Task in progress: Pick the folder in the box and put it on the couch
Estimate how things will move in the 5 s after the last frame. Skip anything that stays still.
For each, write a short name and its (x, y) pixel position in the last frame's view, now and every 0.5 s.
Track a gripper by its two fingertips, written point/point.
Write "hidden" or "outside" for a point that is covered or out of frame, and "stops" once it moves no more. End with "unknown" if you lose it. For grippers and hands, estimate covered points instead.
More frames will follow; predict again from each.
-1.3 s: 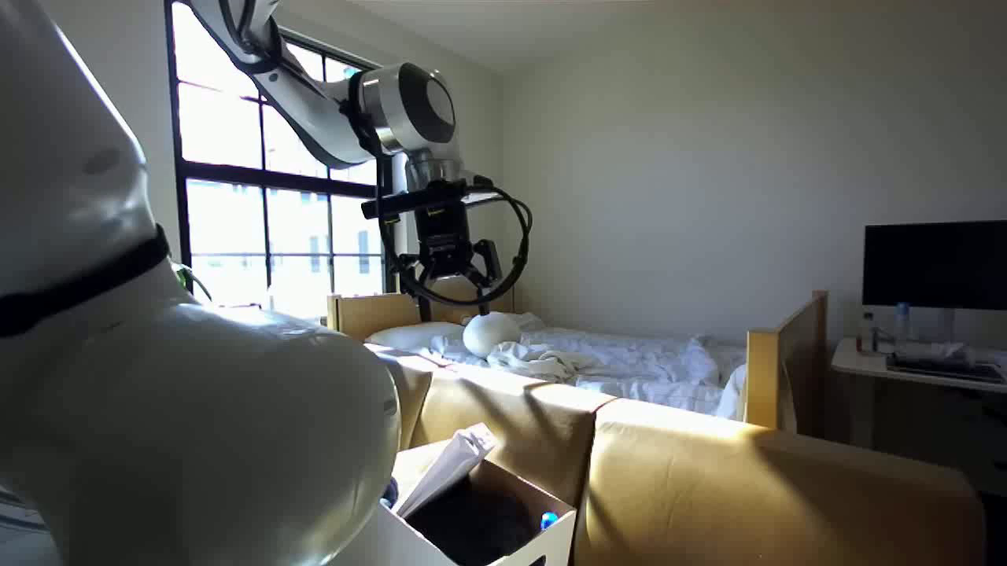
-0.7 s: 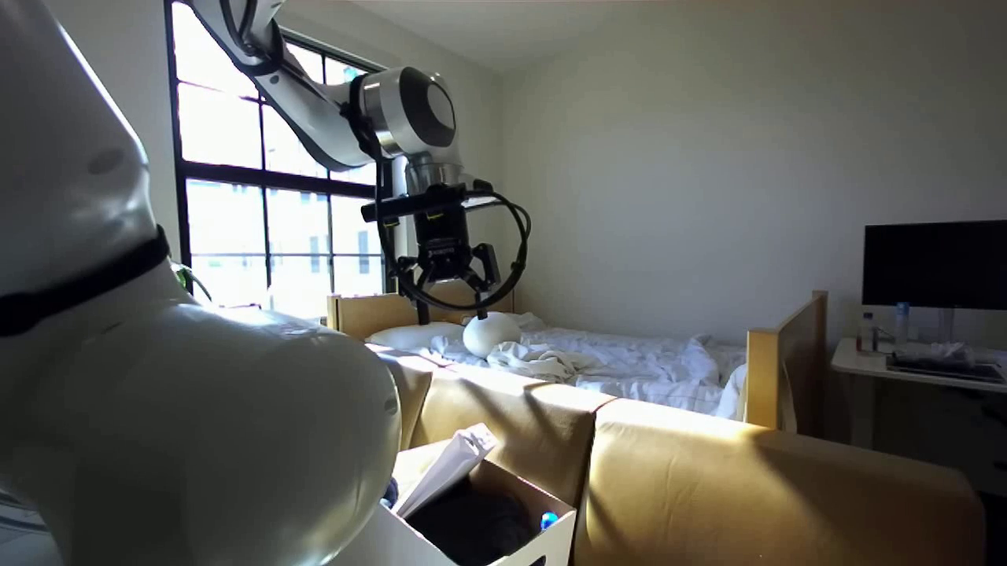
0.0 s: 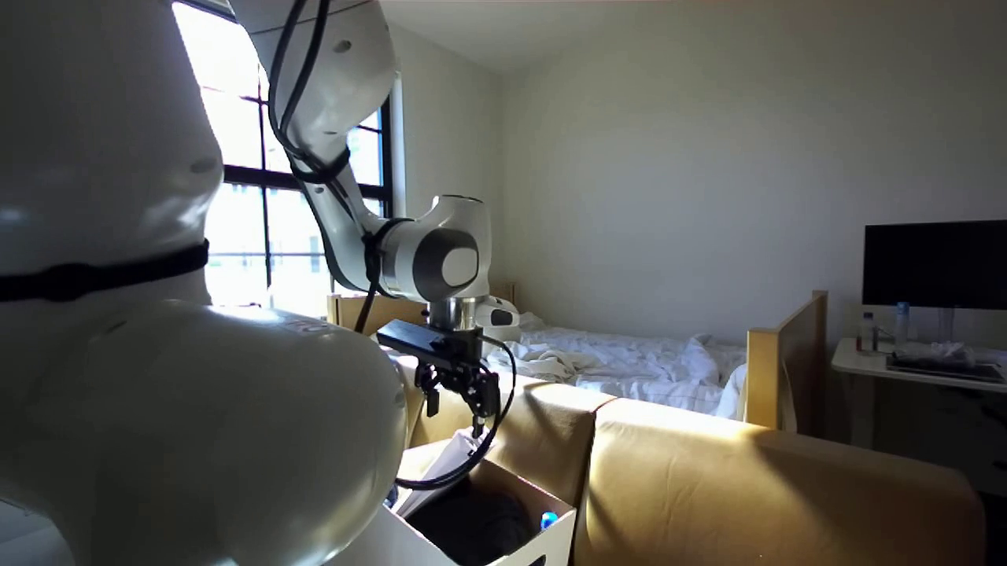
white folder: (436, 480) (436, 480) (436, 480) (434, 481) (429, 484) (428, 488) (432, 480) (449, 462) (511, 431) (542, 445) (573, 459)
gripper: (476, 434)/(434, 416) (469, 464)/(432, 439) (467, 470)/(435, 439) (453, 477)/(425, 446) (449, 468)/(433, 451) (442, 460)/(436, 454) (446, 455)/(441, 451) (456, 421)/(451, 419) (520, 380)/(513, 378) (604, 351)/(597, 350) (578, 375)/(571, 373)

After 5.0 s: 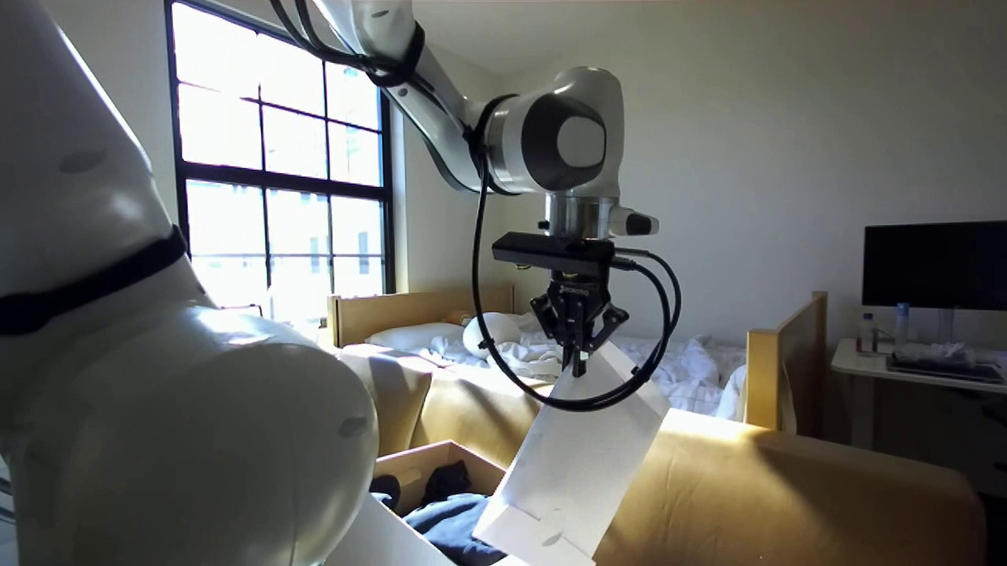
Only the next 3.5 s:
white folder: (573, 459) (680, 548) hidden hidden hidden hidden hidden hidden
gripper: (578, 375)/(571, 373) (646, 513)/(636, 510) outside outside (792, 465)/(733, 451) (658, 355)/(602, 341) (492, 345)/(442, 321) (462, 358)/(408, 350)

